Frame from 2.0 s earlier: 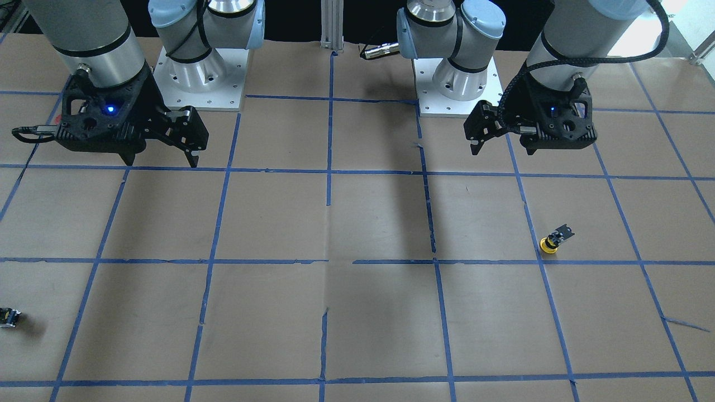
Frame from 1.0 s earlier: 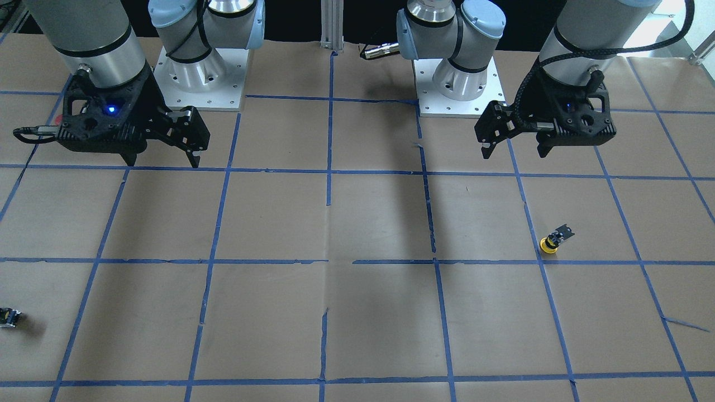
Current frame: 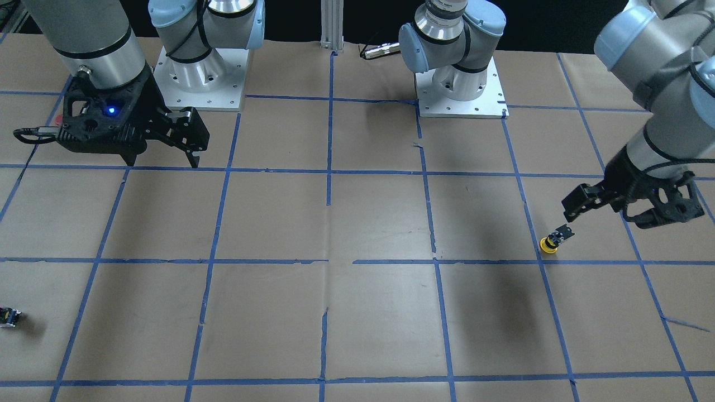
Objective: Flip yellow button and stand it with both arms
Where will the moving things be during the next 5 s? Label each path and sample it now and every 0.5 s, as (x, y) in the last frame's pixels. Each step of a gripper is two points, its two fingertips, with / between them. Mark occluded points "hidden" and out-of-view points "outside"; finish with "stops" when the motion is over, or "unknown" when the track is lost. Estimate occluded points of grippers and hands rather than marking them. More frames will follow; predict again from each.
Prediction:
yellow push button: (556, 239) (556, 239) (556, 239) (556, 239) (556, 239) (556, 239) (544, 238) (524, 238) (505, 237) (447, 217) (383, 194)
robot's left gripper: (609, 207)/(566, 217) (616, 234)/(581, 244) (587, 231)/(557, 244) (574, 227)/(547, 239) (573, 225)/(549, 236) (571, 228)/(549, 238) (567, 232)/(554, 238) (571, 235)/(559, 241) (528, 229)/(516, 236) (443, 217)/(434, 226) (382, 189)/(374, 198)

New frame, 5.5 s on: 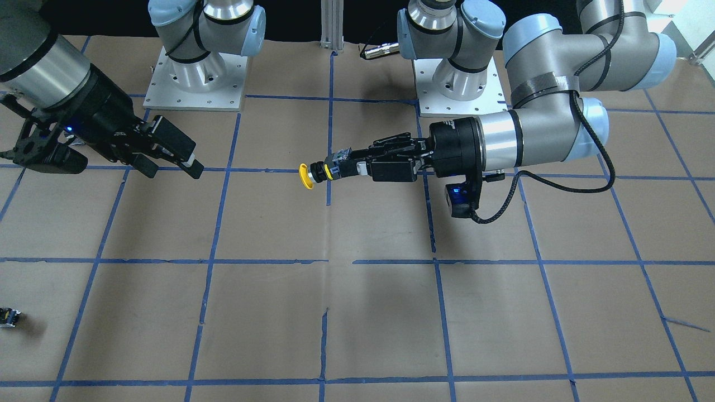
yellow push button: (321, 172) (305, 154) (290, 137) (275, 119) (274, 117) (274, 117) (273, 116) (273, 114) (273, 113) (237, 135) (192, 160)
robot's left gripper: (342, 161)/(339, 170) (327, 142)/(328, 151) (312, 131)/(313, 138) (291, 114)/(290, 121) (290, 113)/(289, 120) (290, 113)/(289, 120) (290, 111)/(289, 118) (290, 111)/(289, 118) (292, 107)/(291, 116) (307, 111)/(302, 128) (349, 172)/(343, 192)
robot's right gripper: (198, 172)/(157, 172) (193, 172)/(173, 179) (174, 167)/(174, 179) (202, 173)/(206, 182) (225, 138)/(229, 149) (241, 118)/(242, 129) (249, 115)/(249, 126) (256, 118)/(255, 124) (254, 115)/(254, 121) (238, 122)/(236, 128) (173, 161)/(162, 161)

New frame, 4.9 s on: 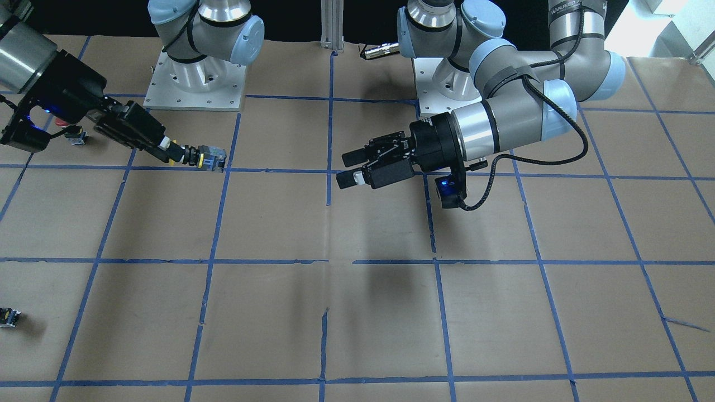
yellow push button: (201, 157) (144, 173) (87, 188) (40, 203) (40, 213) (35, 210) (38, 211) stops
robot's left gripper: (342, 163)/(337, 182) (396, 212)/(382, 233) (491, 204)/(454, 222) (541, 168)/(494, 186) (539, 165)/(490, 178) (535, 168)/(482, 172) (531, 167)/(479, 168) (523, 159)/(472, 158) (524, 165)/(473, 165) stops
robot's right gripper: (183, 156)/(173, 157) (126, 183)/(109, 180) (66, 191)/(46, 189) (37, 201)/(16, 203) (41, 210)/(19, 214) (34, 207)/(12, 210) (35, 206)/(13, 209) (41, 200)/(2, 206) outside outside outside

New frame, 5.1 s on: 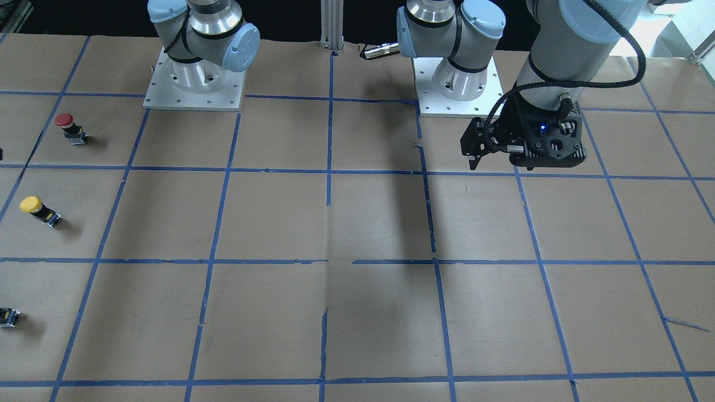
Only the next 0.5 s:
robot's right gripper: (1, 157)/outside (118, 161)/(53, 173)

